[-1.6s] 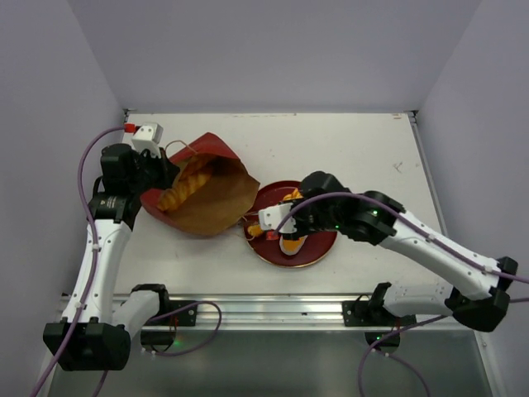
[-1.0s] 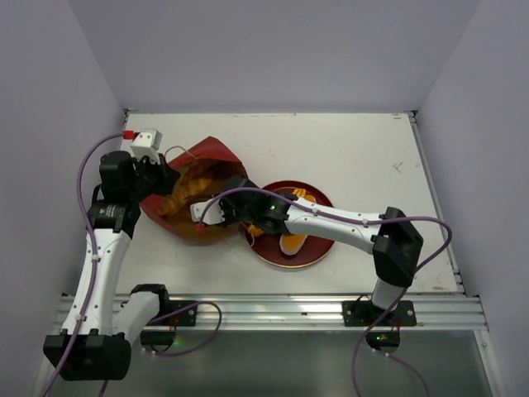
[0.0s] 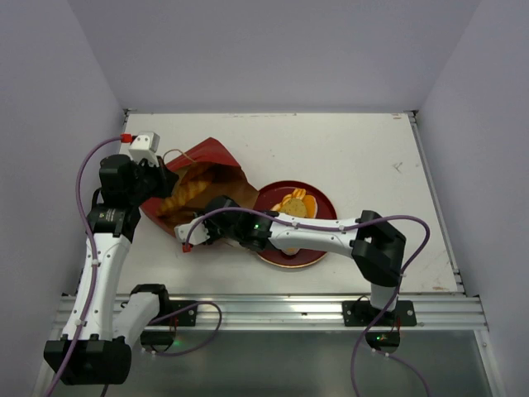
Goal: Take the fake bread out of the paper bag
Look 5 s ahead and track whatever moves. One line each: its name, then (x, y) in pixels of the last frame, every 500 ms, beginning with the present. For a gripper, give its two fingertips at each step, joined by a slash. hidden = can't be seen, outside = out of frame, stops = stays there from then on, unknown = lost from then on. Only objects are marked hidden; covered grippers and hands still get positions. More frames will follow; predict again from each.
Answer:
robot's right gripper: (213, 218)/(210, 207) (213, 219)/(210, 208) (213, 214)/(211, 202) (215, 216)/(213, 205) (219, 217)/(217, 205) (223, 213)/(221, 202) (223, 212)/(220, 201) (221, 208)/(216, 198) (220, 206)/(216, 199) (221, 206)/(220, 203) (238, 190)/(237, 187)

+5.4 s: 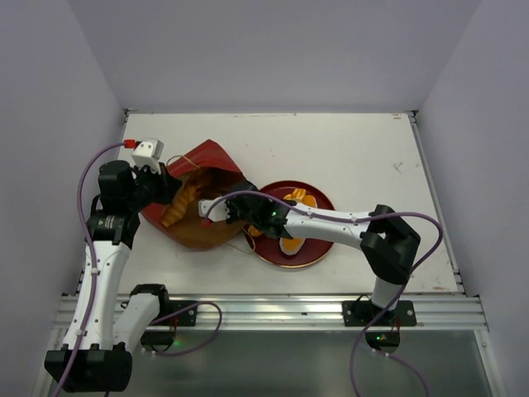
croissant: (174, 213) (175, 213) (177, 213) (177, 213) (178, 213) (179, 213) (180, 213) (182, 213) (184, 214) (192, 212) (213, 207)
robot's right gripper: (238, 196)/(238, 192) (234, 203)/(232, 196) (230, 206)/(228, 196) (232, 200)/(229, 190) (230, 196)/(226, 186) (228, 199)/(223, 188) (225, 199)/(220, 189) (225, 203)/(218, 192) (225, 202)/(224, 199) (241, 198)/(239, 194) (268, 200)/(267, 195)

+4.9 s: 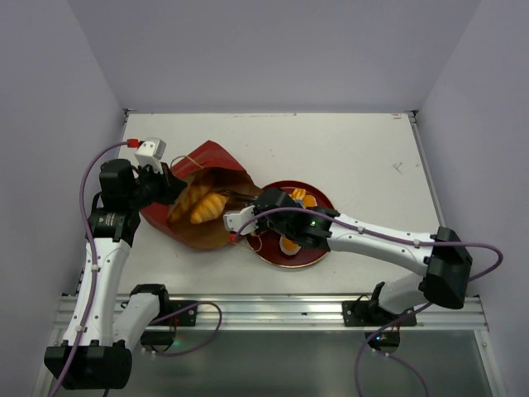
croissant: (208, 208) (252, 200) (293, 204) (308, 223) (320, 241) (322, 251) (323, 247) (321, 240) (317, 229) stops
robot's left gripper: (186, 183)/(186, 183) (182, 179)/(182, 179) (174, 173)/(174, 173) (174, 173)/(174, 173) (175, 173)/(175, 173) (175, 174)/(175, 174) (175, 176)/(175, 176) stops
robot's right gripper: (264, 200)/(263, 195) (304, 204)/(304, 199) (354, 215)/(355, 209) (370, 228)/(371, 223) (375, 236)/(374, 230) (373, 233)/(370, 228) (369, 221)/(366, 216) (365, 209)/(361, 204) (365, 202)/(361, 197) (359, 202)/(354, 196) (359, 204)/(352, 195)

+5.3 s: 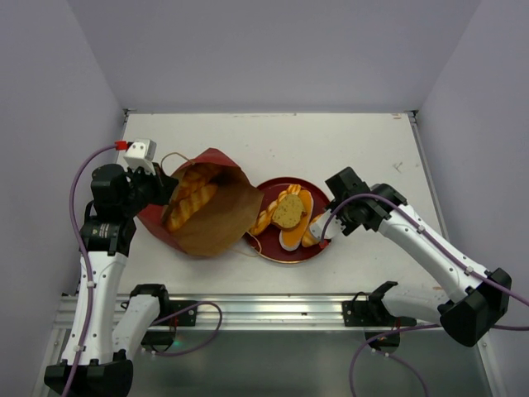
robot's right gripper: (359, 205)/(350, 194) (357, 203)/(347, 192) (357, 203)/(347, 192) (358, 202)/(349, 191) (364, 194)/(356, 182) (351, 179)/(346, 166) (310, 187)/(305, 174) (259, 203)/(253, 191) (229, 210)/(222, 200) (231, 211)/(225, 201) (231, 206)/(225, 195)

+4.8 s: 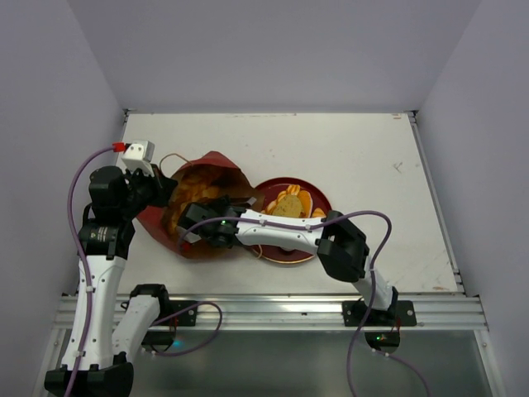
robot's right gripper: (232, 207)/(225, 196) (232, 206)/(226, 194) (233, 202)/(227, 190) (235, 198)/(229, 186) (237, 200)/(231, 188) (235, 204)/(229, 192) (232, 203)/(227, 194) (231, 203)/(227, 195) (236, 201)/(233, 194) stops

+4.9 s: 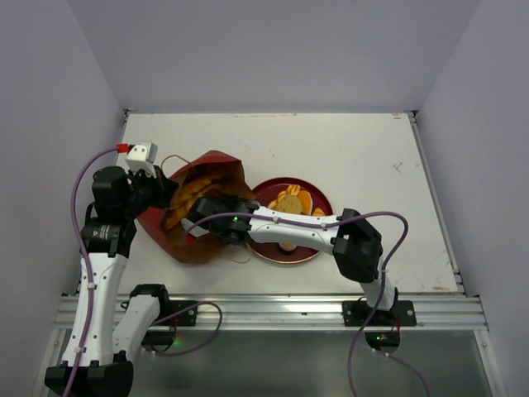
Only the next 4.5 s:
red paper bag: (198, 206) (198, 205) (198, 205) (198, 204) (198, 205) (198, 204) (197, 201) (193, 195) (187, 191) (182, 194)
scored golden baguette: (193, 207) (194, 207) (195, 207) (196, 209) (197, 211) (198, 212) (200, 211) (233, 214) (266, 186) (269, 186)
flat dark orange loaf: (198, 189) (198, 190) (198, 191) (198, 192) (198, 193) (199, 197) (198, 198) (195, 193) (184, 191) (178, 195)
robot's left gripper: (177, 183)/(177, 183) (178, 183)/(178, 183) (178, 183)/(178, 183) (178, 183)/(178, 183) (178, 183)/(178, 183) (176, 182)/(176, 182) (174, 180)/(174, 180) (166, 172)/(166, 172) (156, 169)/(156, 169) (144, 174)/(144, 174)
robot's right gripper: (237, 202)/(233, 195) (237, 205)/(232, 194) (236, 204)/(231, 193) (235, 205)/(230, 194) (230, 201)/(229, 198) (247, 202)/(245, 197) (260, 198)/(259, 192) (305, 197)/(304, 190) (333, 186)/(333, 180) (325, 171)/(323, 165)

